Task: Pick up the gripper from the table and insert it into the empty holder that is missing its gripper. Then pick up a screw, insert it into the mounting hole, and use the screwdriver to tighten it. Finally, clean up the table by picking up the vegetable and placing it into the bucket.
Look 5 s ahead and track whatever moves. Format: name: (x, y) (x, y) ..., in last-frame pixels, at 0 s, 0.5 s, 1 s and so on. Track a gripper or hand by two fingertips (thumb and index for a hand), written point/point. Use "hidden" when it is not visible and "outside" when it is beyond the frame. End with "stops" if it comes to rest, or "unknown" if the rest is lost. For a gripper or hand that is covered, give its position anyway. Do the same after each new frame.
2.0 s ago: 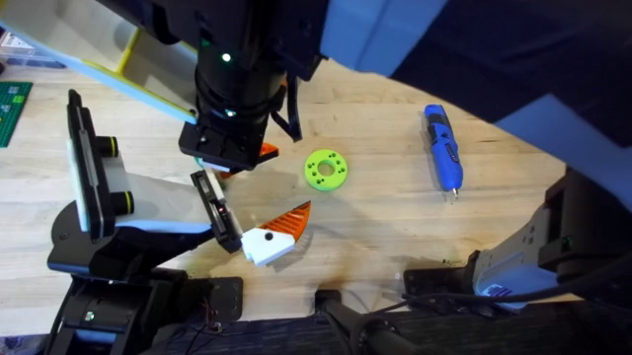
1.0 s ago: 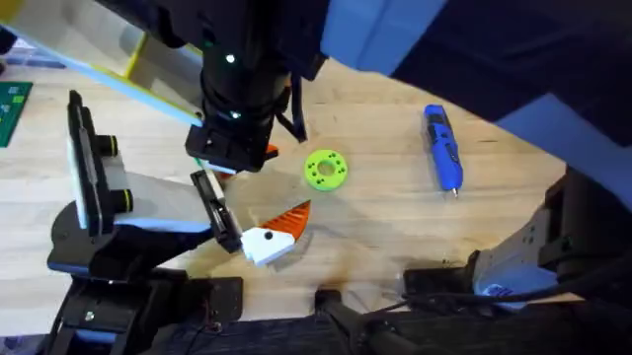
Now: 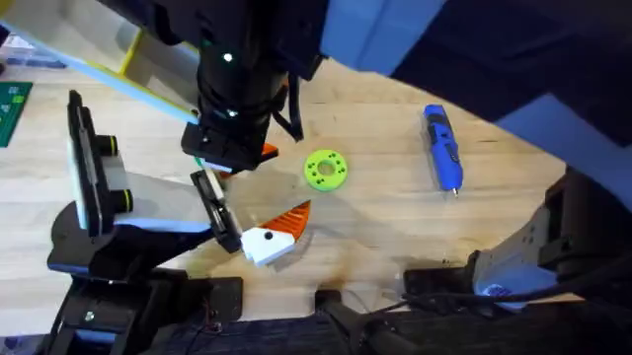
right gripper: (227, 154)/(226, 149) (228, 153)/(227, 148) (229, 152)/(228, 147) (229, 152)/(228, 147) (229, 152)/(228, 147) (228, 153)/(227, 148) (228, 154)/(227, 149) (228, 154)/(227, 149) (229, 159)/(231, 143) (232, 173)/(242, 128) (267, 165)/(285, 112)

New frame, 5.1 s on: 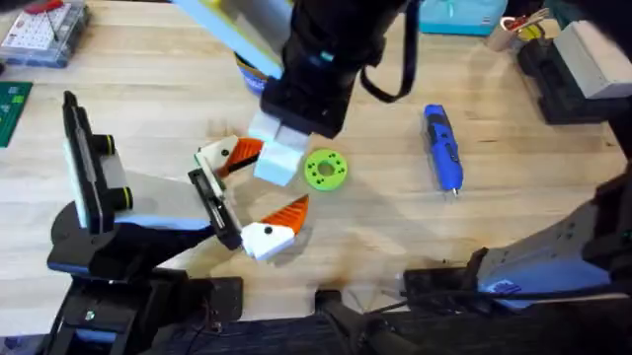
blue electric screwdriver: (444, 149) (444, 149) (444, 149) (444, 149) (444, 149) (444, 149) (444, 149) (444, 149) (444, 146) (455, 112) (489, 22)
orange and white gripper finger: (236, 155) (248, 176) stops
small black screw: (225, 153) (238, 176) stops
left gripper: (275, 147)/(308, 194) (288, 166)/(289, 169) stops
right gripper: (275, 163)/(295, 108) (291, 166)/(312, 110) (331, 159)/(364, 110) (374, 149)/(419, 112) (431, 122)/(491, 121) (431, 139)/(484, 138) (429, 138)/(473, 137) (427, 137)/(462, 136) (427, 133)/(458, 132) (431, 121)/(462, 121) outside

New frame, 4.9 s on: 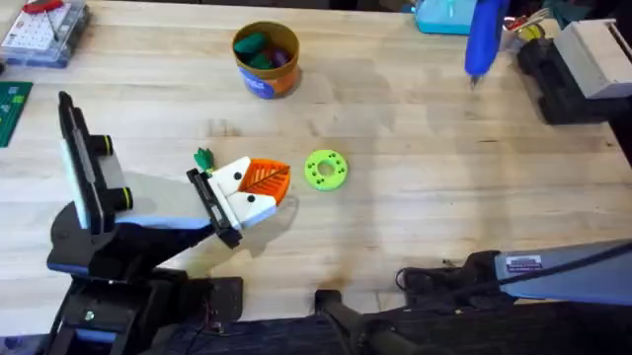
blue electric screwdriver: (489, 22) hidden hidden (357, 0) (325, 15) (295, 8) (233, 10) (204, 14) (201, 29) (202, 43) (201, 55)
right gripper: outside outside outside outside outside outside outside outside (170, 5)/(181, 0) (178, 22)/(183, 0) (181, 52)/(183, 9)

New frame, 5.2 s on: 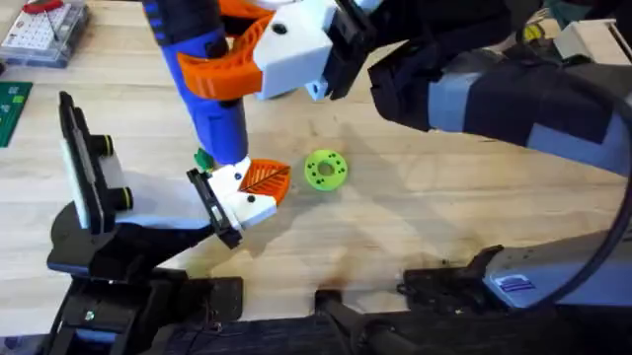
blue electric screwdriver: (199, 58) (200, 63) (200, 68) (195, 75) (195, 77) (195, 79) (195, 80) (195, 82) (194, 80) (193, 78) (203, 67)
right gripper: (181, 64)/(182, 15) (186, 77)/(185, 27) (191, 91)/(189, 39) (186, 99)/(184, 47) (187, 103)/(184, 50) (189, 106)/(185, 52) (189, 107)/(185, 54) (189, 108)/(185, 55) (189, 107)/(184, 54) (188, 105)/(183, 52) (196, 87)/(194, 43)

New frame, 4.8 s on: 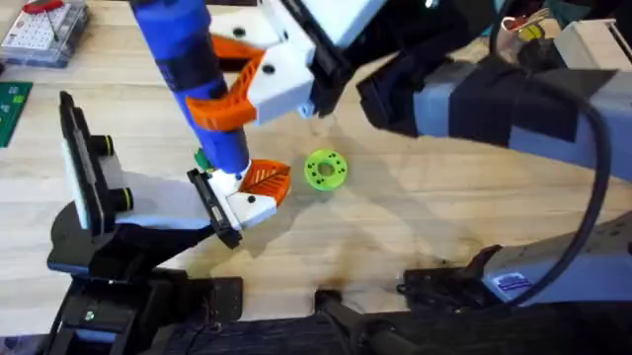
blue electric screwdriver: (193, 77) (218, 51) (244, 25) (275, 49) (338, 58) (391, 76) (390, 107) stops
orange and white gripper finger: (248, 176) (248, 176) (248, 176) (248, 176) (248, 176) (248, 176) (248, 176) (234, 155) (216, 146) (173, 122) (137, 111)
small black screw: (238, 177) (238, 177) (238, 177) (238, 177) (238, 177) (238, 177) (238, 177) (224, 153) (206, 144) (157, 120) (120, 97)
left gripper: (289, 167)/(290, 170) (289, 167)/(290, 170) (289, 167)/(290, 170) (289, 167)/(290, 170) (289, 167)/(290, 170) (289, 167)/(290, 170) (289, 167)/(290, 170) (275, 147)/(307, 192) (257, 134)/(296, 172) (211, 108)/(265, 126) (172, 106)/(238, 112)
right gripper: (188, 105)/(183, 51) (207, 61)/(212, 30) (227, 17)/(241, 9) (252, 28)/(274, 15) (320, 65)/(337, 31) (374, 92)/(377, 62) (378, 124)/(378, 95) (380, 136)/(370, 75) (369, 89)/(379, 34) (387, 56)/(429, 21) (421, 100)/(482, 67)

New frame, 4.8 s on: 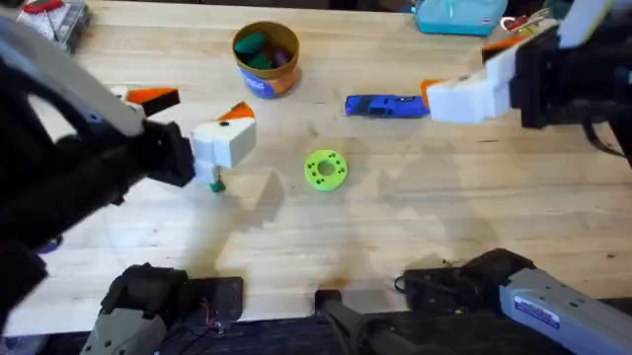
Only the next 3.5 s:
orange and white gripper finger: (143, 102) (127, 125) (110, 148) hidden hidden hidden hidden (123, 140)
left gripper: (179, 94)/(244, 103) (163, 124)/(230, 127) (147, 155)/(217, 152) (141, 167)/(212, 161) (141, 165)/(213, 159) (141, 163)/(214, 158) (141, 149)/(212, 146) (144, 133)/(206, 130)
right gripper: (422, 87)/(483, 53) (421, 120)/(481, 87) (420, 153)/(479, 121) (419, 165)/(478, 136) (417, 161)/(478, 137) (415, 158)/(479, 138) (414, 150)/(468, 133) (415, 141)/(467, 127)
human hand: outside outside outside outside outside outside (389, 278)/(397, 262) (382, 142)/(400, 125)

